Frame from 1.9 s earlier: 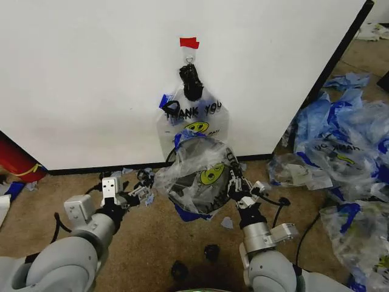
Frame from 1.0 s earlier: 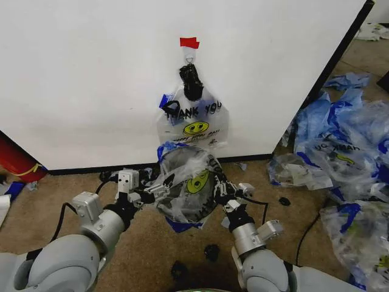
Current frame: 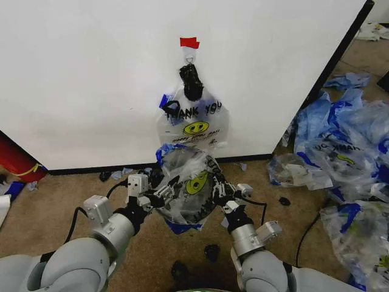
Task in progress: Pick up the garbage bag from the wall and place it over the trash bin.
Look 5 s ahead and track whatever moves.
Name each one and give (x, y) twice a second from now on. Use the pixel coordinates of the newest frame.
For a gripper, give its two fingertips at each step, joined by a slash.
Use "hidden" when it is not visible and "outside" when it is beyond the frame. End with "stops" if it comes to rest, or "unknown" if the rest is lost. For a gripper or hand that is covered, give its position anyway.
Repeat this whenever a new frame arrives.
robot's left gripper: (164, 176)/(178, 176) (169, 176)/(172, 176) (161, 172)/(165, 172) (148, 168)/(151, 168) (151, 170)/(167, 170) (144, 170)/(169, 170) (154, 170)/(178, 169) (161, 173)/(185, 172) (163, 172)/(184, 171) (171, 173)/(178, 172) (171, 170)/(171, 170)

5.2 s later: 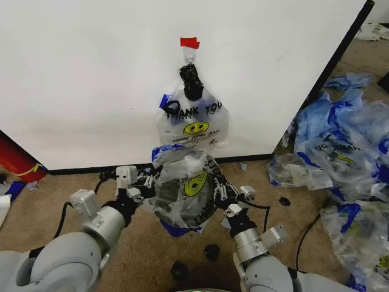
clear smiley-face plastic bag: (184, 187) (182, 191) (181, 195) (179, 199) (182, 194) (181, 195) (180, 198) (178, 196) (177, 194) (179, 192) (182, 192)
round trash bin with blue plastic: (186, 192) (184, 195) (182, 198) (180, 201) (184, 196) (182, 198) (182, 200) (180, 199) (178, 198) (179, 195) (182, 194)
robot's left gripper: (162, 167)/(162, 167) (152, 162)/(152, 162) (148, 161)/(148, 161) (148, 164)/(148, 164) (151, 166)/(156, 165) (148, 162)/(152, 162) (146, 161)/(150, 161) (141, 161)/(145, 161) (140, 160)/(143, 160) (143, 165)/(146, 164) (135, 166)/(143, 166)
robot's right gripper: (216, 170)/(216, 169) (215, 177)/(214, 177) (214, 181)/(213, 181) (215, 178)/(215, 178) (216, 174)/(216, 174) (215, 175)/(215, 175) (215, 179)/(215, 179) (214, 175)/(214, 175) (215, 176)/(215, 176) (217, 173)/(216, 173) (219, 173)/(218, 173)

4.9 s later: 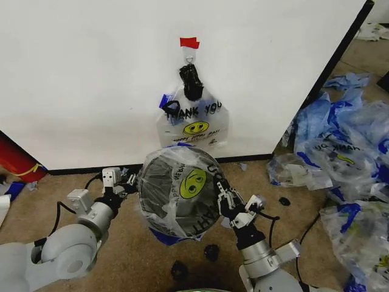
clear smiley-face plastic bag: (181, 192) (187, 190) (189, 185) (190, 178) (188, 175) (184, 174) (182, 177) (181, 181) (182, 180) (181, 183) (180, 186)
round trash bin with blue plastic: (181, 195) (187, 192) (189, 187) (190, 180) (188, 177) (185, 176) (182, 180) (182, 185) (183, 183) (183, 186) (184, 190)
robot's left gripper: (138, 166)/(143, 166) (108, 167)/(128, 167) (117, 154)/(143, 155) (135, 147)/(151, 146) (158, 156)/(159, 156) (176, 167)/(176, 167) (192, 171)/(192, 171) (189, 170)/(189, 170) (187, 171)/(187, 171) (190, 171)/(190, 171) (198, 174)/(198, 174)
robot's right gripper: (218, 173)/(217, 173) (221, 173)/(221, 173) (227, 166)/(227, 166) (225, 161)/(225, 161) (219, 158)/(219, 158) (213, 157)/(213, 157) (211, 158)/(211, 158) (212, 162)/(212, 162) (214, 159)/(213, 159) (215, 161)/(214, 161) (214, 165)/(214, 165)

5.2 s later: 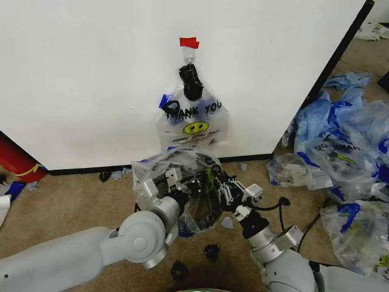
clear smiley-face plastic bag: (181, 187) (181, 190) (180, 193) (181, 193) (182, 191) (183, 191) (183, 194) (184, 194) (191, 190) (194, 190) (185, 196)
round trash bin with blue plastic: (184, 192) (185, 194) (184, 197) (185, 198) (185, 196) (186, 195) (186, 198) (187, 198) (193, 193) (195, 193) (185, 201)
robot's left gripper: (203, 175)/(203, 175) (205, 176)/(205, 176) (205, 177)/(205, 177) (208, 179)/(208, 179) (208, 177)/(208, 177) (206, 177)/(206, 176) (200, 172)/(200, 172) (203, 175)/(203, 175) (204, 176)/(204, 176) (190, 170)/(191, 170) (169, 164)/(170, 164)
robot's right gripper: (215, 167)/(214, 167) (214, 169)/(214, 169) (214, 171)/(213, 171) (214, 173)/(214, 173) (214, 173)/(214, 173) (217, 171)/(216, 171) (215, 174)/(214, 174) (217, 172)/(217, 172) (221, 170)/(221, 170) (225, 169)/(225, 169) (218, 177)/(218, 176)

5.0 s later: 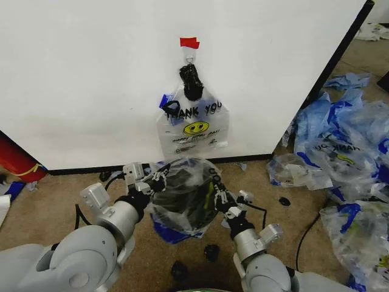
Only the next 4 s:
clear smiley-face plastic bag: (185, 196) (184, 206) (184, 214) (186, 216) (189, 215) stops
round trash bin with blue plastic: (185, 201) (184, 211) (184, 219) (185, 221) stops
robot's left gripper: (169, 164)/(170, 164) (169, 165)/(169, 165) (169, 166)/(170, 166) (170, 167)/(170, 167) (170, 166)/(170, 166) (170, 165)/(170, 165) (152, 146)/(154, 146) (114, 141)/(130, 140) (78, 142)/(106, 138)
robot's right gripper: (218, 177)/(218, 176) (212, 189)/(212, 189) (213, 198)/(212, 198) (214, 202)/(213, 202) (219, 202)/(210, 201) (232, 202)/(214, 201) (289, 111)/(268, 114) (365, 109)/(335, 109) (370, 133)/(338, 130)

